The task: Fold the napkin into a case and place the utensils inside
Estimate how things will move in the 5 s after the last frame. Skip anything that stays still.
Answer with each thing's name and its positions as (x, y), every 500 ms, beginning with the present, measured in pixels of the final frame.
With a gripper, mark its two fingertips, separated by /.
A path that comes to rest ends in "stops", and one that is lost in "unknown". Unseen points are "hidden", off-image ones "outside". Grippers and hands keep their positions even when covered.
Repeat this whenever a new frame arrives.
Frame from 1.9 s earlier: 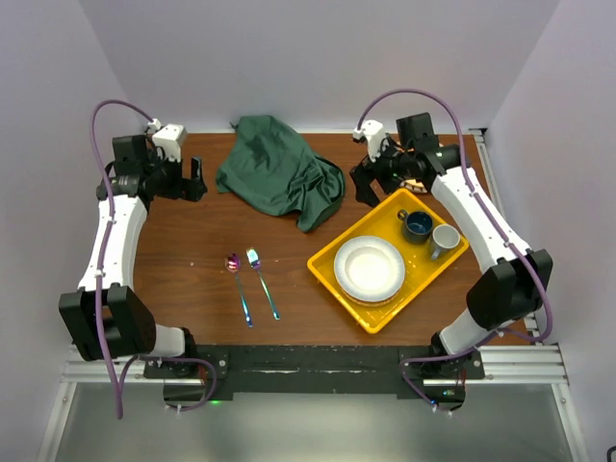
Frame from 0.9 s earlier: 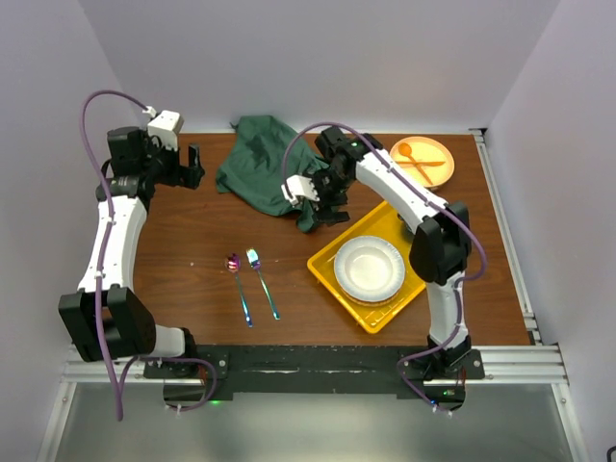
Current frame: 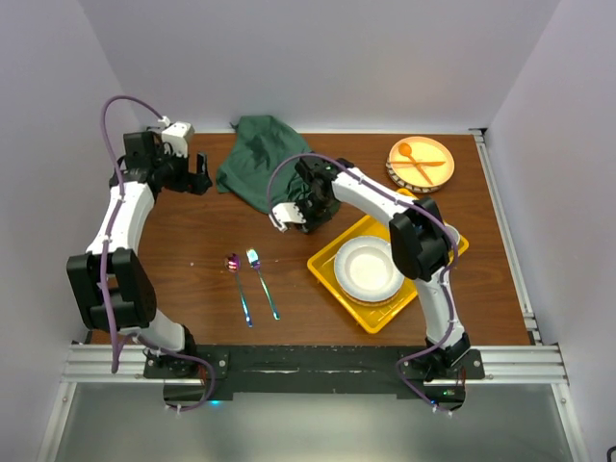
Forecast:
dark green cloth napkin: (279, 171) (276, 166) (276, 166) (275, 166) (272, 173) (271, 175) (272, 174) (274, 171) (269, 152) (243, 125) (235, 159)
robot's left gripper: (182, 177)/(210, 183) (196, 181)/(210, 186) (208, 186)/(221, 187) (217, 191)/(217, 191) (179, 220)/(192, 222) (197, 183)/(204, 200) (216, 203)/(215, 219) (214, 207)/(214, 207) (189, 149)/(189, 149) (123, 84)/(123, 84) (72, 63)/(72, 63)
robot's right gripper: (310, 226)/(310, 226) (321, 170)/(321, 170) (324, 167)/(324, 167) (326, 160)/(326, 160) (321, 154)/(321, 154) (322, 158)/(322, 158) (328, 157)/(328, 157) (329, 157)/(329, 157) (329, 118)/(329, 118) (334, 49)/(334, 49) (361, 14)/(361, 14)

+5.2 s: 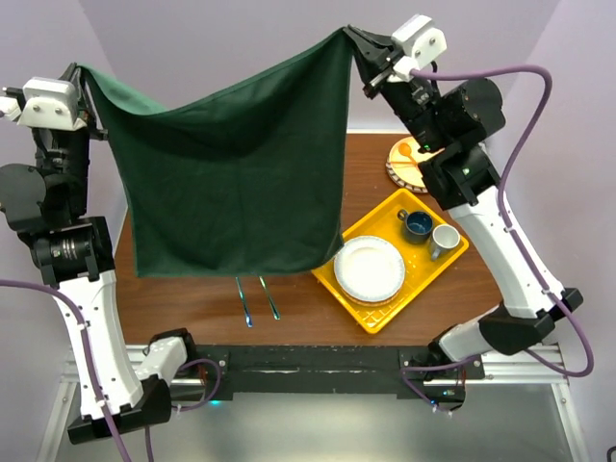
dark green cloth napkin: (234, 177) (221, 186) (213, 205) (222, 216) (231, 206) stops
robot's left gripper: (74, 64)/(74, 64) (54, 115)/(54, 115) (51, 118)/(51, 118) (124, 120)/(124, 120) (146, 136)/(166, 137) (134, 155)/(160, 160) (154, 173)/(172, 172) (160, 163)/(175, 159) (167, 161)/(178, 157) (158, 138)/(173, 133) (148, 174)/(159, 177)
robot's right gripper: (346, 25)/(346, 25) (335, 92)/(335, 92) (309, 101)/(309, 101) (299, 95)/(299, 95) (294, 137)/(314, 123) (296, 128)/(319, 107) (297, 178)/(304, 169) (293, 213)/(295, 209) (300, 231)/(302, 227) (301, 231)/(303, 228) (292, 245)/(293, 243)

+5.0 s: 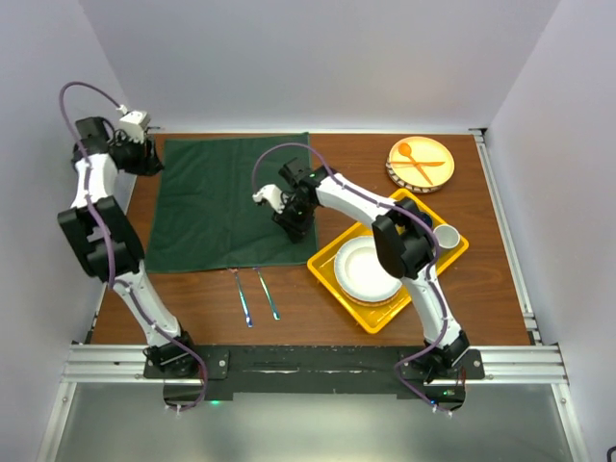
robot's left gripper: (150, 164)/(163, 168) (171, 243)/(173, 244) (160, 258)/(165, 261) (146, 232)/(156, 239) (148, 154)/(170, 158) (152, 139)/(169, 136) (161, 148)/(177, 145) (157, 146)/(174, 143) (165, 146)/(176, 144) (170, 144)/(178, 143) (170, 145)/(178, 143)
robot's right gripper: (293, 241)/(294, 238) (303, 257)/(303, 256) (299, 272)/(299, 269) (297, 264)/(300, 252) (300, 165)/(319, 150) (295, 153)/(315, 147) (308, 142)/(324, 142) (310, 143)/(322, 144) (314, 143)/(318, 143) stops

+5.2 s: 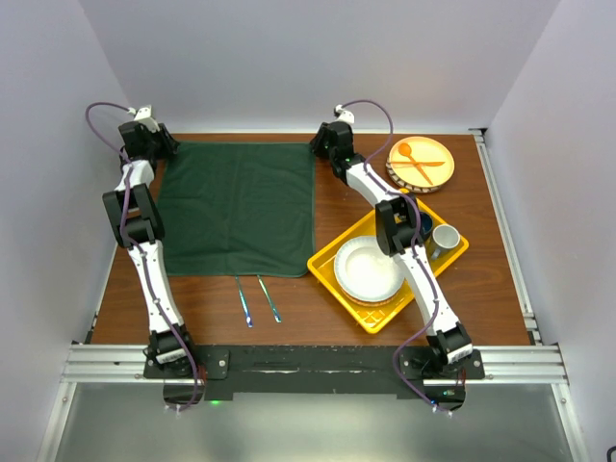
dark green cloth napkin: (234, 210) (234, 210) (233, 208) (233, 205) (231, 221) (229, 235) (228, 241) (228, 241) (228, 240) (228, 237) (229, 223)
robot's left gripper: (171, 145)/(178, 143) (172, 145)/(177, 144) (176, 139)/(176, 139) (169, 134)/(169, 134) (151, 165)/(151, 165) (142, 218)/(142, 218) (149, 246)/(150, 247) (145, 247)/(151, 257) (148, 215)/(158, 221) (160, 218)/(164, 219) (158, 200)/(163, 201)
robot's right gripper: (311, 143)/(316, 144) (311, 145)/(311, 145) (304, 147)/(304, 147) (294, 124)/(294, 124) (301, 152)/(301, 152) (306, 191)/(306, 191) (305, 222)/(305, 222) (300, 233)/(304, 224) (294, 212)/(298, 207) (296, 203)/(298, 201) (290, 181)/(294, 177)

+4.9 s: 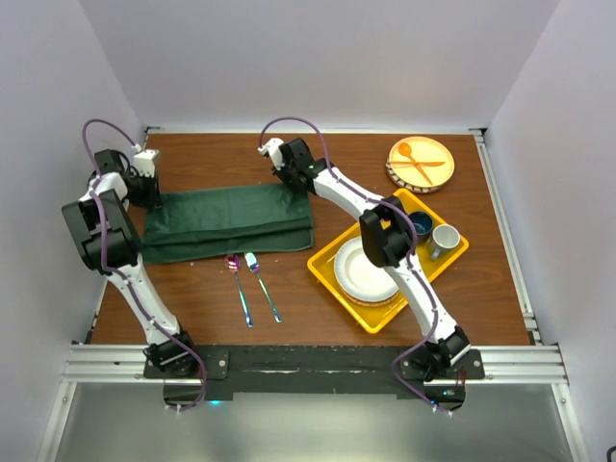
robot's left gripper: (159, 204)/(162, 204) (158, 196)/(166, 199) (159, 208)/(169, 212) (163, 224)/(173, 228) (159, 229)/(162, 230) (158, 239)/(162, 241) (148, 212)/(158, 216) (150, 224)/(160, 228) (151, 225)/(158, 227) (154, 231)/(154, 231) (153, 241)/(153, 241)
robot's right gripper: (292, 185)/(294, 182) (289, 179)/(296, 171) (293, 202)/(303, 192) (299, 221)/(304, 217) (304, 230)/(305, 228) (305, 243)/(307, 239) (298, 227)/(305, 220) (299, 227)/(306, 220) (300, 228)/(307, 221) (301, 231)/(308, 224) (300, 222)/(311, 212)

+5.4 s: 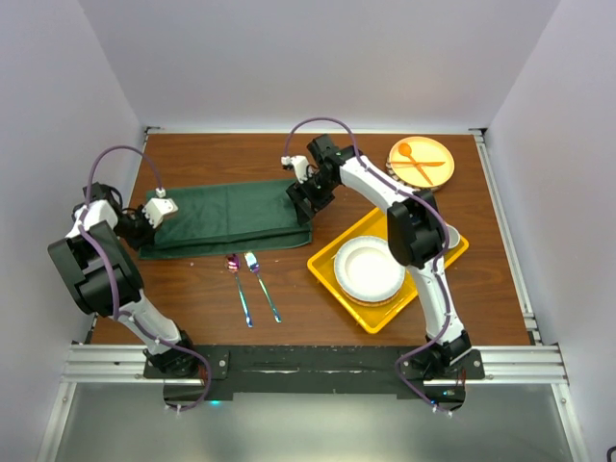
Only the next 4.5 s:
robot's left gripper: (153, 241)/(153, 241) (153, 239)/(153, 239) (153, 238)/(153, 238) (137, 185)/(137, 185) (146, 200)/(146, 200) (161, 239)/(161, 239) (155, 242)/(157, 246) (140, 233)/(147, 240) (144, 243)/(153, 246) (136, 249)/(145, 250)
robot's right gripper: (300, 223)/(312, 213) (302, 225)/(309, 219) (305, 223)/(305, 223) (302, 180)/(302, 180) (301, 179)/(301, 179) (306, 212)/(306, 212) (309, 224)/(310, 222) (302, 225)/(306, 216) (302, 227)/(307, 220) (303, 231)/(310, 222)

